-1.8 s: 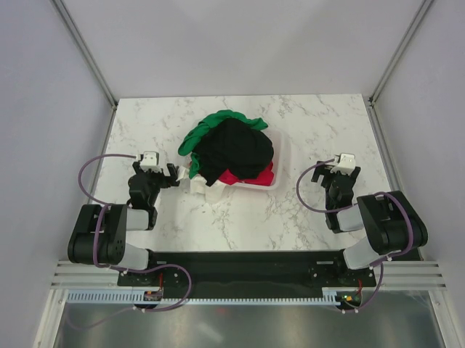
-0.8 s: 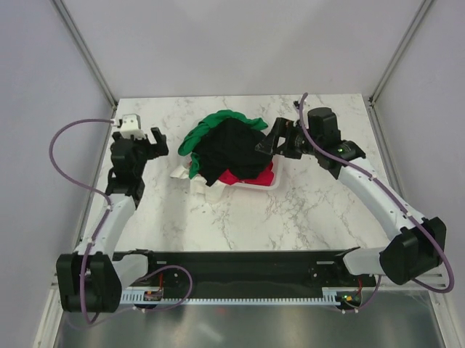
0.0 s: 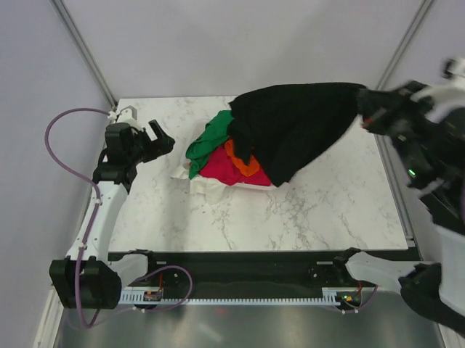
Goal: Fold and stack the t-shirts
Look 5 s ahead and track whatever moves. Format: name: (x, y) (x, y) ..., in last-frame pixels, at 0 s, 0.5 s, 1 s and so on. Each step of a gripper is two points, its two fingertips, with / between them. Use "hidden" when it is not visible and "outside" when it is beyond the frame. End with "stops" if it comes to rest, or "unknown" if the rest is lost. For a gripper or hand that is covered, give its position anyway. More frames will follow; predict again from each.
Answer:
black t-shirt: (291, 127) (351, 186) (344, 207) (337, 206) (335, 207) (311, 191) (236, 111) (245, 172) (257, 212) stops
white laundry basket: (236, 156) (238, 156) (235, 150) (169, 138) (132, 126) (129, 120) stops
green t-shirt: (219, 136) (222, 135) (216, 134) (146, 139) (111, 133) (112, 125) stops
crimson t-shirt: (237, 168) (238, 168) (237, 162) (178, 141) (146, 123) (145, 115) stops
orange t-shirt: (248, 154) (250, 154) (248, 146) (175, 126) (137, 108) (136, 101) stops
white t-shirt: (203, 184) (205, 184) (208, 182) (174, 167) (156, 149) (156, 141) stops
robot's left gripper: (152, 148)/(173, 140) (180, 148)/(199, 142) (197, 146)/(198, 145) (121, 169)/(121, 168) (117, 155)/(117, 155) (127, 155)/(123, 136) (126, 152)/(125, 133) (138, 174)/(140, 158) (157, 185)/(163, 172) (156, 189)/(168, 179) (153, 189)/(165, 180)
robot's right gripper: (361, 89)/(361, 89) (370, 153)/(370, 153) (361, 166)/(361, 166) (350, 169)/(350, 169) (339, 172)/(339, 172) (302, 158)/(302, 158) (271, 80)/(271, 80) (305, 169)/(333, 173) (252, 228)/(276, 223) (196, 199)/(215, 190) (211, 202)/(222, 195)

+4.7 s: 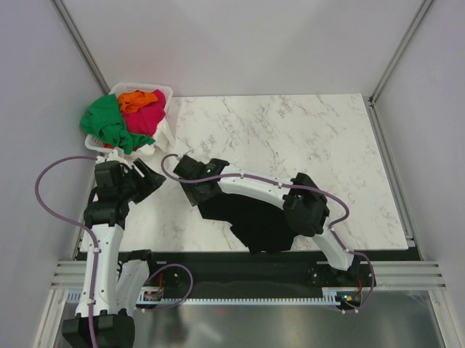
black t-shirt: (257, 212) (257, 212) (257, 212) (257, 212) (257, 210) (257, 206) (259, 204) (260, 202) (260, 202) (248, 154) (267, 139)
robot's left gripper: (152, 187)/(164, 177) (153, 189)/(165, 180) (153, 189)/(165, 180) (153, 189)/(165, 180) (153, 189)/(165, 180) (153, 189)/(165, 180) (179, 190)/(191, 184) (187, 188)/(199, 183) (197, 183)/(197, 183) (170, 108)/(170, 108) (125, 81)/(125, 81)
robot's right gripper: (197, 200)/(213, 191) (215, 199)/(221, 196) (214, 196)/(220, 192) (216, 198)/(221, 195) (217, 194)/(217, 194) (288, 140)/(288, 140) (314, 169)/(314, 169) (328, 172)/(328, 172) (329, 168)/(329, 168) (345, 110)/(345, 110) (408, 93)/(408, 93)

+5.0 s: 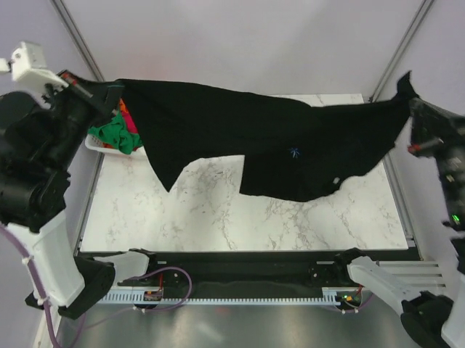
black t-shirt: (269, 138) (258, 195) (244, 192) (274, 196) (273, 193) (270, 187) (268, 175) (263, 171) stops
robot's left gripper: (120, 82)/(120, 82) (37, 96)/(37, 96) (144, 89)/(144, 89) (149, 129)/(163, 120) (193, 166)/(204, 162) (214, 145)/(224, 141) (192, 128)/(202, 123) (188, 113)/(202, 106) (175, 180)/(190, 174) (169, 227)/(182, 218) (172, 229)/(181, 222)
robot's right gripper: (418, 96)/(418, 96) outside (331, 39)/(331, 39) (297, 96)/(322, 93) (313, 145)/(335, 149) (307, 145)/(327, 150) (291, 123)/(310, 127) (295, 114)/(316, 118) (316, 160)/(339, 172) (305, 196)/(327, 208) (297, 194)/(320, 204)

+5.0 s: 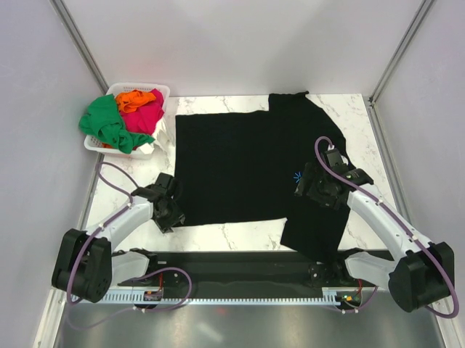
black t-shirt: (263, 171) (263, 171) (263, 171) (264, 168) (263, 162) (263, 157) (263, 157) (262, 154) (260, 158) (262, 168) (261, 163)
robot's left gripper: (172, 229)/(181, 222) (174, 221)/(180, 215) (179, 214)/(179, 214) (172, 200)/(172, 200) (171, 204)/(171, 204) (173, 201)/(173, 201) (174, 200)/(174, 200) (174, 200)/(174, 200) (173, 196)/(173, 196) (170, 208)/(170, 208) (165, 196)/(165, 196)
robot's right gripper: (297, 193)/(320, 204) (298, 190)/(321, 199) (302, 189)/(324, 199) (299, 192)/(321, 202) (287, 165)/(307, 174) (306, 180)/(328, 189) (308, 215)/(324, 222) (313, 203)/(313, 203) (329, 200)/(329, 200) (332, 208)/(332, 208) (316, 157)/(316, 157)

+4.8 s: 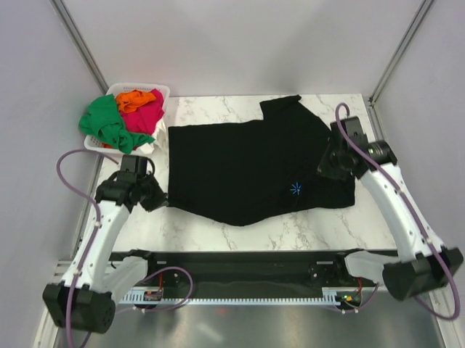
robot's left gripper: (168, 201)/(168, 201) (166, 185)/(166, 185) (167, 178)/(169, 177) (160, 199)/(174, 187) (169, 210)/(177, 201) (174, 198)/(174, 198) (175, 213)/(178, 209) (165, 190)/(177, 179) (158, 193)/(171, 185) (155, 192)/(167, 185) (154, 192)/(166, 185)
robot's right gripper: (320, 172)/(320, 172) (312, 138)/(312, 138) (301, 129)/(315, 132) (333, 171)/(352, 184) (332, 181)/(339, 188) (337, 193)/(338, 195) (348, 207)/(350, 209) (314, 130)/(333, 143) (294, 92)/(310, 100) (279, 96)/(294, 101) (286, 102)/(286, 102)

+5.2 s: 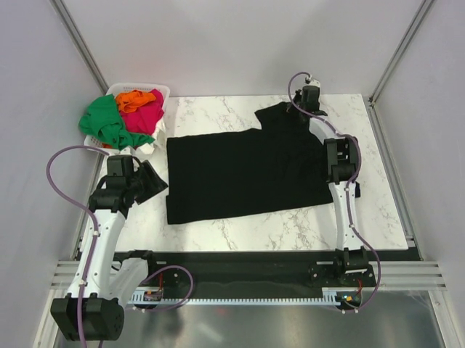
black t-shirt: (260, 167) (262, 171) (262, 175) (262, 175) (262, 174) (263, 164) (261, 166) (260, 179) (260, 179) (258, 177) (247, 165)
robot's left gripper: (154, 192)/(166, 184) (170, 160)/(181, 155) (184, 126)/(194, 122) (184, 136)/(194, 132) (191, 132)/(191, 132) (177, 119)/(177, 119) (169, 136)/(169, 136) (162, 168)/(167, 165) (159, 176)/(173, 169) (186, 176)/(198, 174) (211, 206)/(223, 204)
robot's right gripper: (290, 105)/(290, 105) (333, 99)/(333, 99) (326, 137)/(326, 137) (319, 143)/(319, 143) (315, 143)/(315, 143) (315, 91)/(315, 91) (314, 109)/(314, 109) (319, 149)/(330, 154) (303, 155)/(321, 166) (297, 165)/(313, 178) (268, 121)/(284, 131)

